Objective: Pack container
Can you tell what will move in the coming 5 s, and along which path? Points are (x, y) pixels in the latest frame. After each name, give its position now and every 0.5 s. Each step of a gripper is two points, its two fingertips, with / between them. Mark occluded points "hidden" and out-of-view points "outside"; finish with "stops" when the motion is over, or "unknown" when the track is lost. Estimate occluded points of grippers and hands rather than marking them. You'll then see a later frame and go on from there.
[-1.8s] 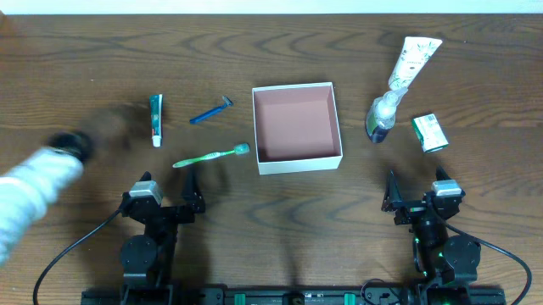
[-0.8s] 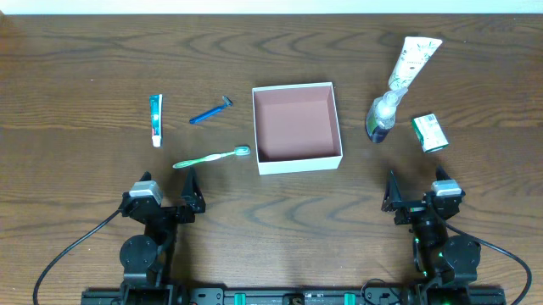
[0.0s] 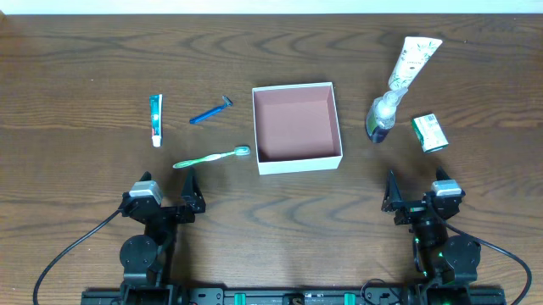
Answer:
robot's right gripper: (391, 172)/(436, 167) (391, 172)/(436, 167) (391, 172)/(436, 167) (391, 172)/(436, 167) (391, 172)/(436, 167) (391, 172)/(436, 167) (391, 172)/(436, 167) (391, 172)/(436, 167) (386, 172)/(432, 164) (393, 152)/(442, 141) (388, 126)/(433, 120)

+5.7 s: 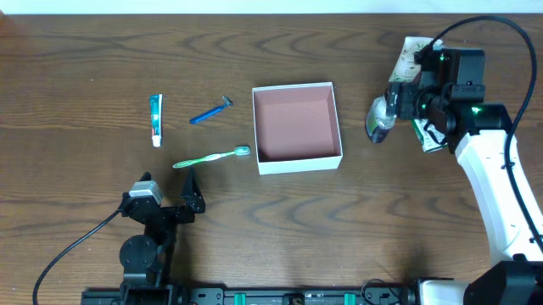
white lotion tube: (412, 62) (412, 62) (412, 62) (412, 62) (412, 62) (412, 62) (411, 62) (410, 60) (422, 51) (413, 48) (373, 55)
robot's right gripper: (387, 92)/(425, 92) (412, 56)/(455, 62) (422, 15)/(467, 21) (421, 34)/(462, 41) (405, 50)/(442, 45) (409, 46)/(441, 37) (407, 48)/(428, 40) (412, 48)/(415, 48) (421, 46)/(422, 46) (453, 12)/(453, 12) (390, 5)/(390, 5)

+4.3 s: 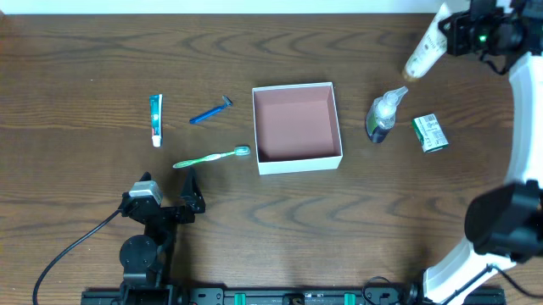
white lotion tube: (429, 45) (389, 52) (349, 59) (312, 67) (290, 74) (267, 82) (263, 82) (259, 83) stops
white box with pink interior: (297, 128) (297, 128) (297, 128) (297, 128) (297, 128) (297, 128) (292, 123) (288, 119) stops
robot's right gripper: (441, 25)/(442, 24) (426, 6)/(426, 6) (341, 18)/(341, 18) (316, 45)/(316, 45) (281, 63)/(281, 63) (264, 61)/(264, 61) (255, 56)/(255, 56) (254, 63)/(254, 63) (241, 64)/(267, 57) (257, 47)/(294, 38) (362, 63)/(407, 66)

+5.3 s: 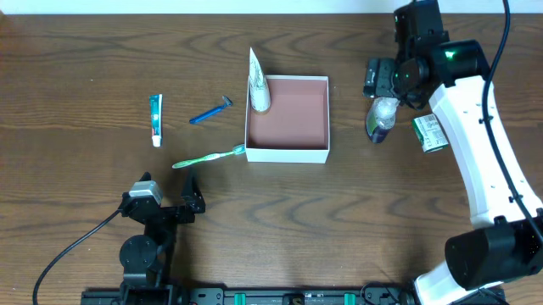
clear soap pump bottle: (383, 116) (383, 116) (385, 116) (383, 113) (378, 84) (341, 62) (308, 66) (290, 72) (283, 77) (285, 84) (287, 85)
robot's right gripper: (372, 83)/(414, 89) (371, 92)/(405, 103) (387, 91)/(399, 95) (385, 89)/(397, 93) (379, 60)/(392, 60) (322, 35)/(335, 29) (281, 49)/(291, 43) (267, 56)/(276, 50) (262, 61)/(271, 55) (255, 63)/(275, 50) (260, 62)/(281, 49)

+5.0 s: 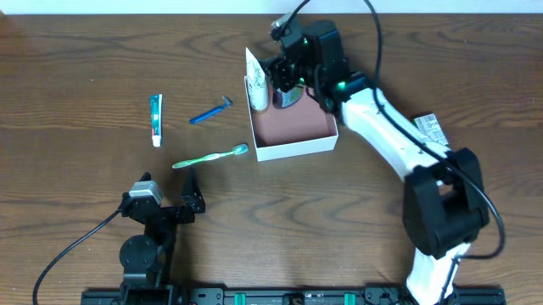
robot's right gripper: (260, 62)/(281, 49) (303, 86)/(314, 82) (318, 116)/(318, 116) (325, 132)/(325, 132) (323, 142)/(323, 142) (305, 109)/(305, 109) (299, 89)/(299, 89) (286, 106)/(286, 106) (280, 94)/(280, 94) (279, 102)/(279, 102) (288, 104)/(299, 98)

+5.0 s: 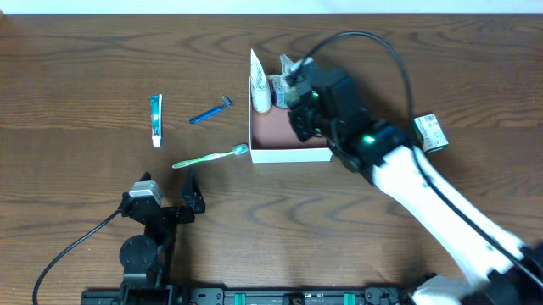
small green and white carton: (430, 133) (430, 133) (430, 133) (430, 133) (429, 132) (427, 130) (421, 127) (405, 122) (399, 123) stops
robot's right gripper: (288, 104)/(299, 98) (370, 126)/(407, 129) (414, 123)/(451, 147) (426, 117)/(446, 151) (426, 115)/(442, 149) (426, 119)/(440, 147) (426, 122)/(436, 141) (408, 118)/(423, 128) (400, 117)/(421, 126) (397, 105)/(424, 108) (384, 97)/(420, 88)

